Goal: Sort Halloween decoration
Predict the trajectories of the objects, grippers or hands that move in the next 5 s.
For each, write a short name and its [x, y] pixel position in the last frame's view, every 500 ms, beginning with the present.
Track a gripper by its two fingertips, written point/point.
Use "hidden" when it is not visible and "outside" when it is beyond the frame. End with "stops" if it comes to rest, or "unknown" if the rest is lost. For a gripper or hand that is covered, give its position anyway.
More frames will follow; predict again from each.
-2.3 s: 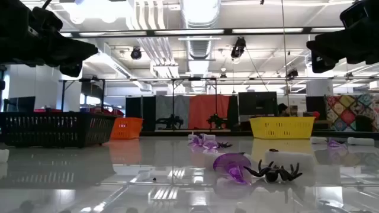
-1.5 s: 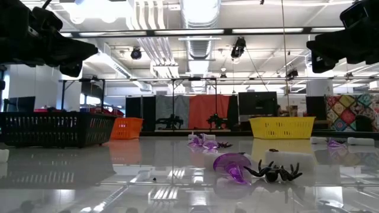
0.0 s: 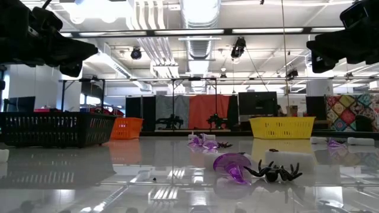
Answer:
robot's left gripper: [96, 52]/[95, 50] [96, 52]/[95, 50] [96, 52]/[95, 50] [97, 51]/[95, 49] [97, 51]/[96, 49] [98, 50]/[96, 49] [99, 47]/[98, 45] [100, 44]/[99, 42] [100, 45]/[99, 43] [101, 46]/[100, 44] [103, 53]/[103, 51]

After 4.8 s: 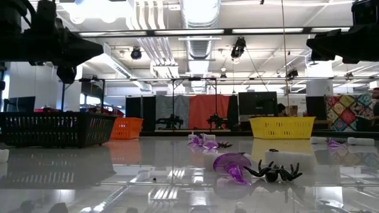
robot's left gripper: [103, 52]/[103, 50] [103, 53]/[103, 51] [103, 54]/[103, 52] [103, 54]/[103, 52] [103, 54]/[103, 51] [102, 43]/[102, 40] [104, 47]/[104, 44] [103, 32]/[103, 29] [98, 33]/[98, 31] [94, 31]/[94, 26] [90, 28]/[90, 23]
robot's right gripper: [315, 52]/[308, 53] [314, 51]/[307, 52] [305, 33]/[300, 39] [305, 32]/[300, 39] [299, 22]/[295, 29] [296, 20]/[293, 27] [294, 20]/[292, 26] [288, 15]/[287, 20] [271, 24]/[273, 29] [274, 43]/[277, 48] [299, 70]/[304, 73]

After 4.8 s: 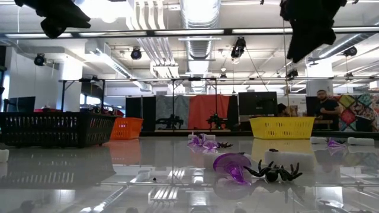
white foam piece: [361, 141] [361, 141] [361, 141] [361, 141] [361, 141] [361, 141] [342, 133] [312, 119] [282, 105] [281, 108] [281, 111]
robot's left gripper: [90, 28]/[90, 23] [88, 33]/[88, 28] [83, 26]/[83, 21] [79, 29]/[78, 25] stops
robot's right gripper: [291, 61]/[295, 64] [321, 82]/[323, 84] [352, 101]/[349, 101] [373, 124]/[368, 124] outside/[377, 145] outside [363, 130]/[363, 130] [321, 112]/[321, 112] [286, 101]/[286, 101] [276, 99]/[276, 99] [283, 109]/[284, 109]

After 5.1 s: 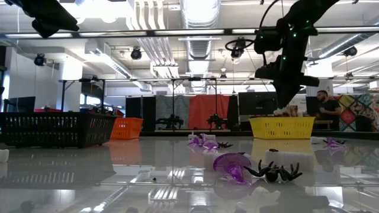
robot's left gripper: [78, 31]/[77, 26] [78, 31]/[77, 26] [78, 31]/[77, 26] [78, 31]/[77, 26] [78, 24]/[76, 17] [75, 37]/[73, 30] [74, 36]/[71, 29] [74, 37]/[71, 30] [73, 37]/[70, 29] [62, 41]/[57, 32] [57, 54]/[51, 45]
robot's right gripper: [284, 110]/[284, 110] [284, 110]/[284, 110] [283, 110]/[285, 110] [279, 109]/[286, 110] [272, 104]/[280, 105] [260, 92]/[268, 94] [259, 91]/[267, 93] [260, 91]/[267, 93] [267, 93]/[274, 95] [266, 91]/[274, 93] [265, 89]/[273, 92]

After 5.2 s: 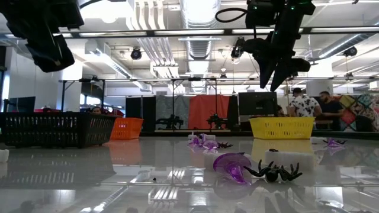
robot's left gripper: [56, 59]/[51, 51] [62, 56]/[57, 46] [50, 51]/[43, 40] [42, 54]/[34, 42] [44, 67]/[38, 56] [43, 66]/[36, 53] [42, 65]/[34, 52] [42, 58]/[34, 44] [41, 58]/[34, 45] [40, 76]/[32, 64] [38, 74]/[26, 57]
robot's right gripper: [265, 89]/[273, 92] [273, 91]/[282, 93] [274, 87]/[282, 89] stops

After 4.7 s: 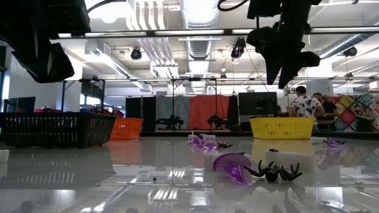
robot's left gripper: [41, 75]/[32, 62] [39, 74]/[26, 57] [44, 76]/[32, 60] [49, 91]/[38, 78] [3, 101]/outside outside outside outside outside outside [43, 60]/[43, 60]
robot's right gripper: [273, 84]/[282, 88] [272, 85]/[282, 88] [273, 85]/[281, 88] [274, 83]/[283, 87] [277, 81]/[285, 86] [277, 81]/[285, 86] [278, 81]/[285, 86] [284, 80]/[290, 85] stops

